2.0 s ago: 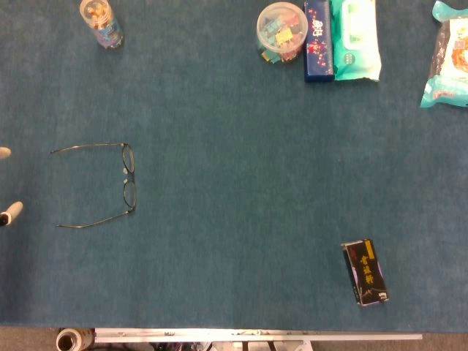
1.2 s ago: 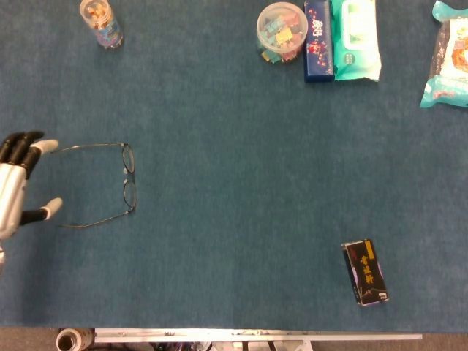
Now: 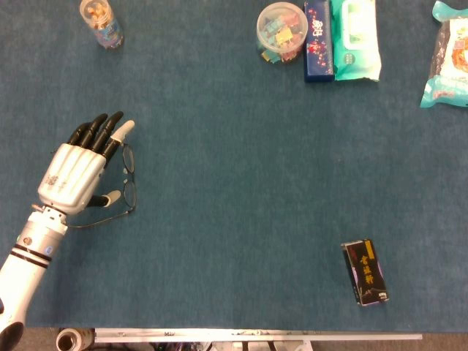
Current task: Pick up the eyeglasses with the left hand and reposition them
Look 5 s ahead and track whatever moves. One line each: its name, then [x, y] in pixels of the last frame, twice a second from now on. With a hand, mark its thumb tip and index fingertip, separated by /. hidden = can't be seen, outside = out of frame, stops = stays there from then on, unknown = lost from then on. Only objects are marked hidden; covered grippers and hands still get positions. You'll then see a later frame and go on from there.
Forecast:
thin-framed eyeglasses: [108, 183] [108, 183] [110, 182] [123, 179] [143, 177] [154, 181] stops
left robot hand: [118, 193]/[132, 123] [121, 195]/[136, 127] [132, 195]/[147, 128] [146, 198]/[167, 133] [160, 208]/[188, 143] [170, 219]/[200, 154] [171, 227]/[203, 162] [156, 224]/[184, 154] [151, 226]/[175, 154] [146, 224]/[159, 148] [165, 228]/[176, 153]

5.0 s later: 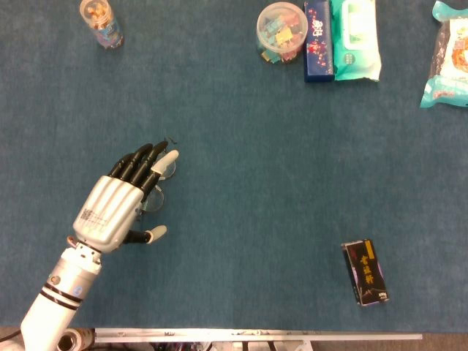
thin-framed eyeglasses: [157, 181] [157, 181] [157, 181] [157, 181] [156, 181] [154, 180] [150, 180] [144, 176] [141, 171] [142, 177] [140, 181]
left robot hand: [165, 228]/[176, 153] [175, 227]/[189, 151] [181, 222]/[194, 147] [184, 220]/[195, 145] [171, 210]/[180, 137] [153, 206]/[162, 134] [123, 192]/[132, 123] [105, 173]/[113, 104] [101, 159]/[108, 90] [104, 176]/[103, 102] [102, 185]/[95, 110]

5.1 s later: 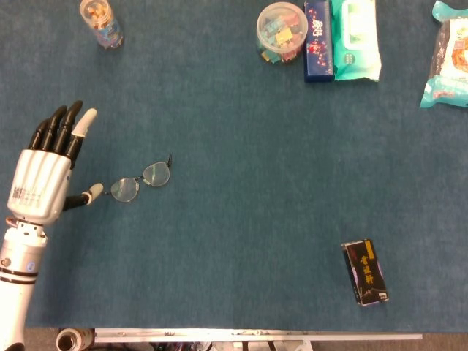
left robot hand: [101, 186]/[94, 110] [109, 195]/[100, 120] [110, 211]/[98, 132] [83, 214]/[61, 136] [70, 202]/[55, 129] [89, 191]/[79, 118] [107, 186]/[102, 114] [120, 184]/[118, 113] [114, 190]/[113, 120] [96, 187]/[93, 116] [103, 178]/[102, 107]

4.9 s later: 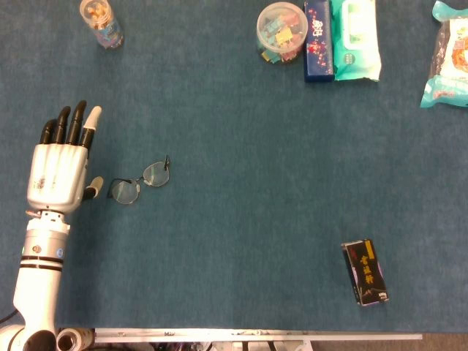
left robot hand: [100, 178]/[99, 108] [113, 175]/[113, 105] [125, 170]/[127, 102] [132, 168]/[135, 101] [138, 165]/[140, 99] [140, 164]/[142, 98] [130, 161]/[128, 93] [108, 157]/[100, 82] [143, 157]/[142, 81] [173, 162]/[180, 88] [173, 160]/[180, 87]

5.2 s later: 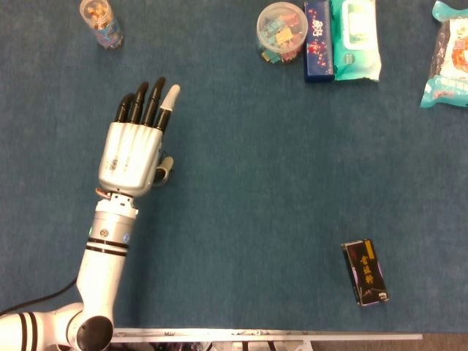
thin-framed eyeglasses: [141, 181] [154, 183] [163, 185] stops
left robot hand: [170, 159]/[177, 86] [183, 170]/[192, 98] [192, 176]/[205, 105] [196, 192]/[211, 121] [211, 195]/[230, 125] [220, 184]/[240, 114] [218, 178]/[236, 107] [207, 174]/[220, 103] [195, 174]/[203, 103] [183, 177]/[185, 106] [184, 183]/[186, 112]

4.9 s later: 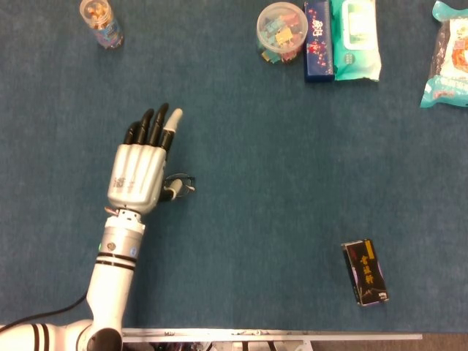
left robot hand: [180, 181]/[180, 110] [197, 186]/[204, 115] [190, 173]/[193, 102] [178, 172]/[176, 101] [168, 173]/[165, 104] [162, 172]/[165, 106] [157, 171]/[168, 108] [154, 173]/[168, 112] [154, 174]/[171, 114] [155, 174]/[171, 113] [147, 170]/[160, 108]

